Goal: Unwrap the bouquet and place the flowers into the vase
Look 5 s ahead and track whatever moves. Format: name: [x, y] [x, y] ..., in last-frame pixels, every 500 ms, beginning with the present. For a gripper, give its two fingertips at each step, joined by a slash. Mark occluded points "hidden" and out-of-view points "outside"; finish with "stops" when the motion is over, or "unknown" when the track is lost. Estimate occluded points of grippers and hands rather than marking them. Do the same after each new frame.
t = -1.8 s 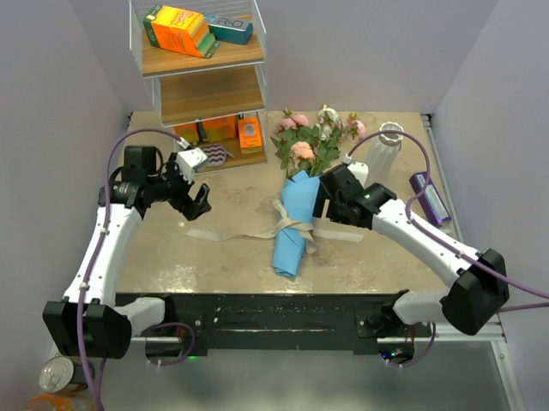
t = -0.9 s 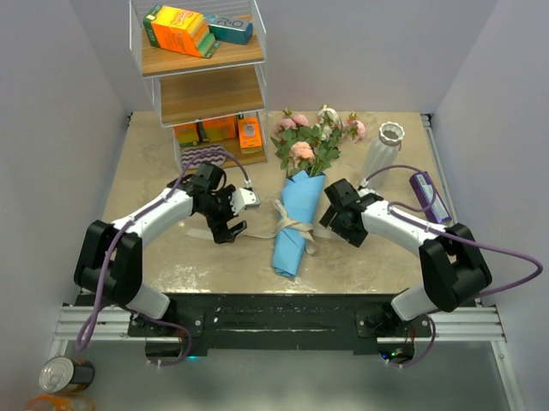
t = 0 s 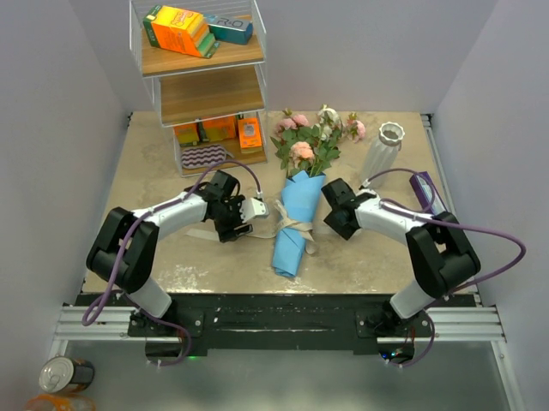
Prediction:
cream ribbon: [285, 229] [284, 228] [282, 228] [281, 227] [281, 226] [283, 226] [274, 225] [277, 227] [283, 229] stops
robot's left gripper: [231, 221]/[235, 239] [232, 230]/[232, 230] [232, 231]/[232, 231] [232, 231]/[232, 231] [232, 231]/[232, 231] [207, 208]/[207, 208] [128, 190]/[128, 190] [113, 181]/[143, 191] [189, 169]/[208, 189] [211, 185]/[226, 203] [209, 188]/[225, 206]
robot's right gripper: [332, 227]/[341, 234] [333, 226]/[333, 226] [312, 223]/[323, 232] [304, 222]/[313, 230] [308, 220]/[308, 220] [346, 208]/[346, 208] [403, 217]/[404, 218] [403, 197]/[423, 215] [319, 191]/[348, 197] [273, 243]/[299, 231] [280, 211]/[298, 206]

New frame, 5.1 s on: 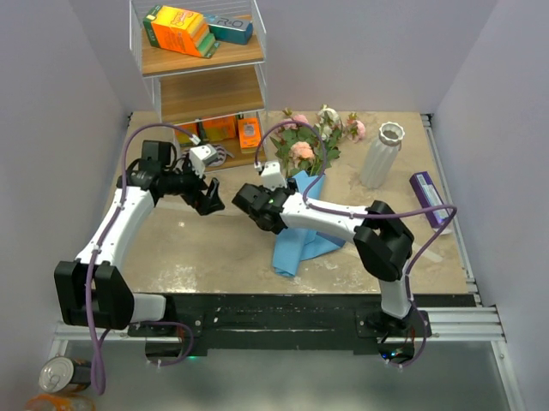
blue wrapping paper: [302, 226] [303, 226] [303, 226] [303, 226] [303, 226] [301, 224] [287, 220] [286, 217] stops
robot's right gripper: [284, 204]/[301, 200] [285, 206]/[294, 205] [292, 201]/[292, 201] [278, 177]/[296, 176] [284, 190]/[299, 189] [293, 188]/[296, 188] [297, 167]/[297, 167] [312, 185]/[328, 186] [285, 163]/[308, 161] [284, 165]/[304, 160] [283, 174]/[286, 173]

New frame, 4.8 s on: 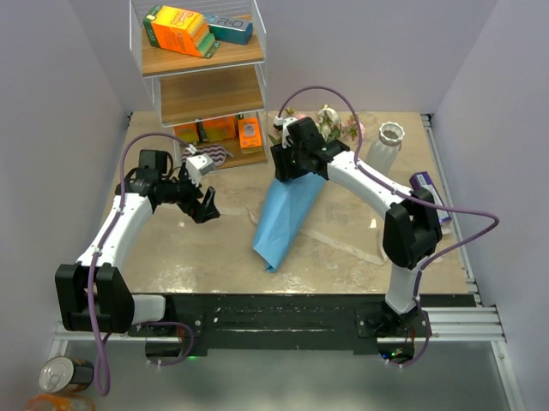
blue wrapping paper: [286, 215] [287, 214] [287, 214] [287, 214] [287, 214] [287, 214] [286, 215] [282, 224] [289, 227] [299, 227] [301, 227]
robot's left gripper: [203, 196]/[220, 214] [203, 193]/[219, 212] [201, 190]/[218, 209] [204, 190]/[220, 209] [231, 169]/[238, 189] [260, 168]/[261, 190] [263, 168]/[263, 190] [262, 166]/[262, 189] [257, 170]/[259, 193] [277, 190]/[275, 212] [277, 182]/[282, 203]
robot's right gripper: [278, 176]/[291, 171] [288, 167]/[288, 167] [296, 167]/[310, 161] [281, 163]/[294, 156] [280, 176]/[291, 170] [283, 176]/[291, 171] [285, 179]/[285, 179] [300, 180]/[300, 180] [316, 188]/[331, 179] [292, 171]/[309, 160] [303, 169]/[322, 157]

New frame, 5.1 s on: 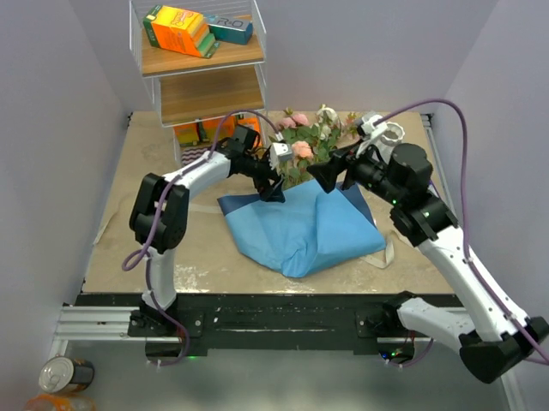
blue wrapping paper: [302, 227] [302, 227] [307, 223] [316, 222] [316, 244] [302, 239] stops
robot's left gripper: [279, 180]/[285, 200] [288, 193]/[291, 201] [289, 196]/[289, 196] [286, 198]/[286, 199] [261, 249]/[245, 279] [239, 248]/[221, 285] [243, 221]/[233, 263] [252, 210]/[247, 250] [258, 212]/[252, 251] stops
robot's right gripper: [308, 166]/[328, 153] [312, 170]/[330, 156] [314, 166]/[332, 152] [336, 140]/[361, 132] [327, 144]/[354, 140] [307, 174]/[331, 171] [296, 224]/[318, 217] [294, 216]/[314, 208] [310, 191]/[333, 185] [305, 196]/[323, 191] [308, 197]/[308, 197]

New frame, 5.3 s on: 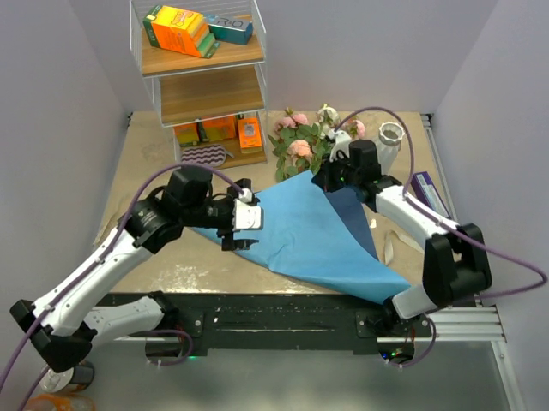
blue wrapping paper: [301, 235] [301, 235] [301, 235] [301, 235] [301, 235] [309, 237] [308, 245] [288, 260] [287, 264] [286, 266] [286, 270]
robot's left gripper: [260, 201]/[259, 239] [265, 186]/[268, 209] [273, 180]/[277, 197] [278, 182]/[281, 194] [281, 191]/[281, 192] [281, 194]/[281, 194] [247, 263]/[246, 263] [235, 285]/[210, 303] [242, 242]/[223, 270] [230, 235]/[217, 268] [248, 206]/[253, 239]
robot's right gripper: [313, 180]/[313, 180] [316, 183]/[326, 180] [324, 173]/[333, 169] [325, 176]/[333, 172] [328, 175]/[333, 173] [332, 173]/[344, 169] [328, 167]/[343, 164] [307, 189]/[323, 186] [300, 195]/[311, 193] [301, 195]/[308, 194] [300, 188]/[315, 188]

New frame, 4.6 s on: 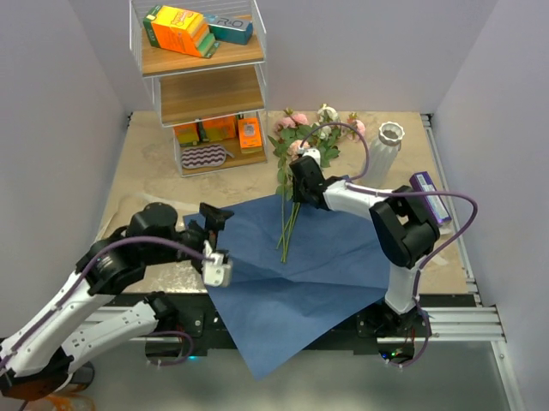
white flower stem: [315, 159] [315, 159] [315, 159] [315, 159] [316, 159] [314, 159] [313, 159] [314, 160] [317, 157] [322, 146] [321, 174]
robot's left gripper: [235, 214]/[230, 250] [234, 207]/[243, 236] [219, 229]/[228, 256] stops
robot's right gripper: [298, 194]/[308, 194] [303, 189]/[319, 191] [306, 197]/[314, 198] [306, 185]/[316, 187] [307, 183]/[311, 184] [307, 181]/[311, 182] [307, 179]/[313, 180] [309, 186]/[310, 187] [314, 190]/[315, 190] [320, 161]/[320, 161] [328, 155]/[328, 155]

